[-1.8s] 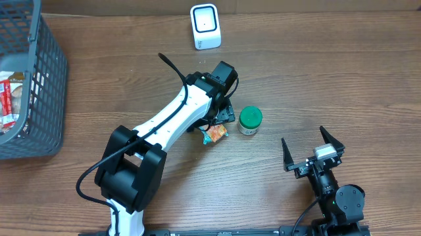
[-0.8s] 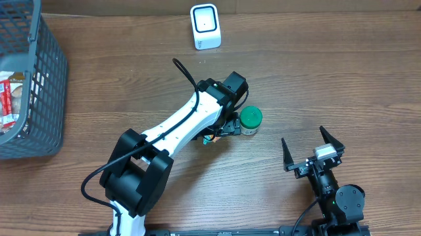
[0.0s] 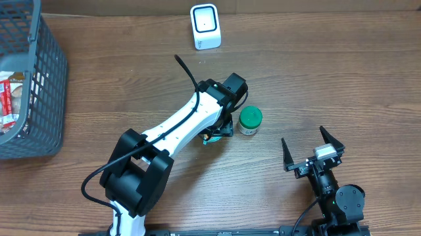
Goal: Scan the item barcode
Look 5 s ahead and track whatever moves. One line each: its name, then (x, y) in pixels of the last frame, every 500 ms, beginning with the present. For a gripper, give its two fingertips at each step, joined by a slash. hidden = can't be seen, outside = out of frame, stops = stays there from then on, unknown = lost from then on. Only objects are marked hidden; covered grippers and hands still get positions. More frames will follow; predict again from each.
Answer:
beige and brown snack pouch: (9, 101) (9, 101) (9, 101) (9, 101) (9, 101) (9, 101) (9, 101) (9, 101) (9, 101) (6, 89) (9, 66)
robot's left gripper: (195, 132)/(220, 132) (190, 124)/(216, 126) (160, 42)/(199, 48) (19, 23)/(68, 19) outside outside/(1, 71) outside/(26, 91) outside/(31, 98) (12, 111)/(26, 107) (15, 103)/(22, 100) outside

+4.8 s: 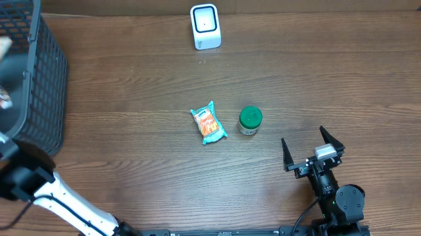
beige and brown snack pouch: (1, 73) (18, 58) (78, 71) (108, 90) (138, 110) (151, 118) (153, 117) (152, 113) (149, 117) (145, 117) (143, 116)
red stick packet: hidden (18, 85) (76, 87) (123, 101) (169, 116) (187, 122) stops
robot's left gripper: outside outside/(8, 52) (83, 73)/(89, 70) (145, 92)/(145, 92) (146, 111)/(161, 105) (146, 126)/(164, 119) (119, 136)/(142, 136) (126, 123)/(140, 121) (159, 101)/(159, 101) (166, 106)/(166, 106) (171, 117)/(171, 117)

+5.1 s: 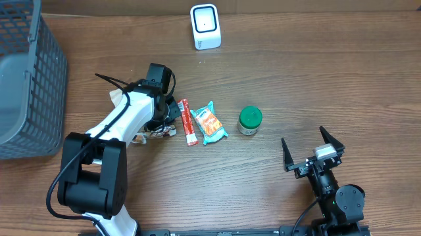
robot's left gripper: (170, 120)/(170, 120) (155, 133)/(155, 133) (147, 106)/(149, 106) (94, 108)/(126, 96) (89, 110)/(120, 96) stops
robot's right gripper: (285, 140)/(320, 128) (285, 140)/(320, 128) (285, 140)/(320, 128) (285, 140)/(320, 128) (285, 140)/(320, 128) (285, 140)/(320, 128) (285, 140)/(320, 128) (285, 140)/(320, 128) (284, 140)/(319, 128) (285, 139)/(319, 127) (306, 137)/(348, 123)

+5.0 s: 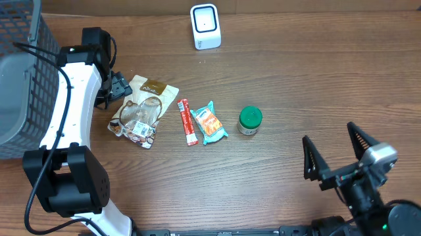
robot's right gripper: (306, 137)/(348, 123) (277, 117)/(310, 101) (268, 115)/(273, 112) (272, 116)/(286, 115) (274, 116)/(290, 115) (272, 119)/(290, 119) (270, 119)/(288, 120) (269, 119)/(287, 119) (265, 102)/(295, 106) (249, 104)/(282, 101) (242, 118)/(273, 113)

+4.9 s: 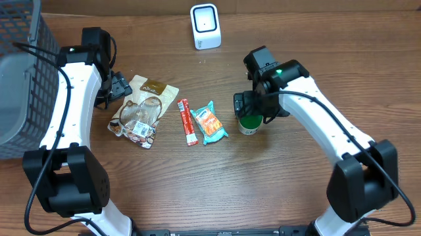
green-lidded jar: (250, 121) (250, 121) (250, 121) (251, 121) (253, 121) (253, 121) (253, 121) (255, 121) (257, 122) (260, 122) (261, 123)
robot's right gripper: (242, 117)/(273, 113) (241, 119)/(272, 115) (242, 122)/(272, 119) (245, 124)/(275, 120) (247, 122)/(278, 118) (247, 119)/(277, 117) (247, 120)/(275, 118) (247, 123)/(271, 121) (251, 124)/(273, 123) (254, 125)/(276, 123) (256, 125)/(275, 123)

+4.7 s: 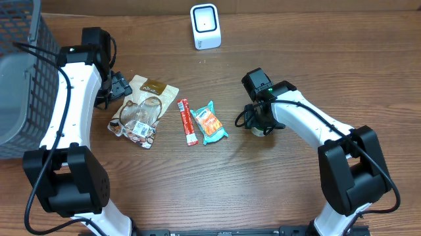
green-lidded jar: (261, 123) (261, 123) (261, 123) (261, 123) (261, 123) (263, 119) (261, 108) (259, 114) (259, 122) (258, 120) (258, 106)
robot's right gripper: (255, 125)/(276, 123) (256, 125)/(275, 123) (256, 125)/(275, 123) (256, 125)/(275, 124) (256, 126)/(275, 124) (258, 120)/(277, 118) (256, 109)/(277, 107) (254, 117)/(274, 115) (255, 125)/(274, 124) (252, 126)/(277, 124) (255, 126)/(274, 125)

